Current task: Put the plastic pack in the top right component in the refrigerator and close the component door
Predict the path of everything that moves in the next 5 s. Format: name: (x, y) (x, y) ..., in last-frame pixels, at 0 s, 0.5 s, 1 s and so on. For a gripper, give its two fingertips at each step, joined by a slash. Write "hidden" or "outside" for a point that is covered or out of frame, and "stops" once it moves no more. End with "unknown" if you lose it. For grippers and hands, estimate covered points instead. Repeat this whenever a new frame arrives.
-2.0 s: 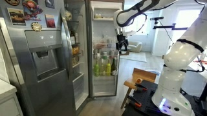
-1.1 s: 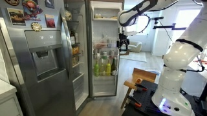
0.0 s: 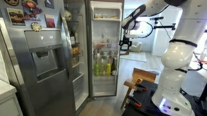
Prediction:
gripper: (128, 50)/(121, 49) (133, 51)/(127, 52) (136, 53)/(130, 55) (138, 56)/(133, 57) (136, 58)/(132, 59) (136, 62)/(131, 63) (138, 65)/(132, 65) (141, 68)/(135, 67) (141, 71)/(135, 70) (140, 72)/(134, 72) (140, 74)/(134, 73)

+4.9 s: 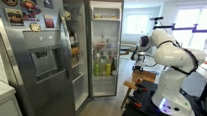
gripper: (140, 74)/(134, 73) (140, 74)/(134, 73) (140, 75)/(134, 74) (139, 75)/(134, 74) (141, 76)/(135, 75) (143, 77)/(137, 77) (144, 78)/(138, 78) (144, 79)/(138, 79) (143, 79)/(137, 79) (142, 80)/(139, 80) (140, 80)/(139, 80)

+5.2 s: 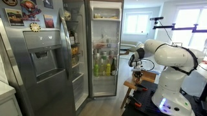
small orange plastic pack: (137, 81) (138, 80) (138, 80) (140, 78) (141, 75) (140, 73) (139, 71) (139, 69) (140, 68) (140, 68) (136, 65)
gripper: (140, 80)/(139, 80) (140, 79)/(139, 79) (141, 79)/(140, 79) (142, 79)/(141, 79) (142, 74)/(142, 74) (141, 71)/(141, 71) (139, 70)/(139, 69) (140, 67)/(140, 67) (141, 66)/(141, 66) (141, 66)/(141, 66) (136, 62)/(135, 62)

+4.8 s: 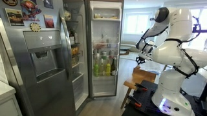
small orange plastic pack: (137, 67) (133, 62) (130, 56) (126, 48) (122, 37) (117, 28) (113, 19) (109, 13) (107, 12) stops
gripper: (138, 65)/(138, 65) (133, 59)/(133, 58) (131, 53)/(130, 53) (127, 44)/(126, 44) (123, 33)/(122, 33) (117, 23)/(117, 23) (113, 14)/(113, 14) (110, 8)/(109, 8) (108, 7)/(107, 7) stops

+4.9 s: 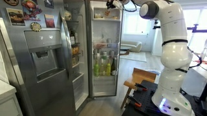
gripper: (108, 9)/(107, 8) (108, 10)/(108, 10) (108, 11)/(108, 11) (109, 11)/(108, 11) (111, 11)/(107, 9) (110, 12)/(106, 9) (113, 11)/(108, 8) (118, 13)/(113, 10) stops

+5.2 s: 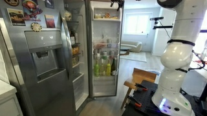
gripper: (117, 11)/(111, 7) (111, 5)/(106, 0) (108, 3)/outside (107, 3)/outside (108, 2)/outside outside (108, 1)/outside (107, 2)/(103, 0) (107, 2)/(106, 2) (107, 3)/(107, 3) (108, 6)/(108, 6)

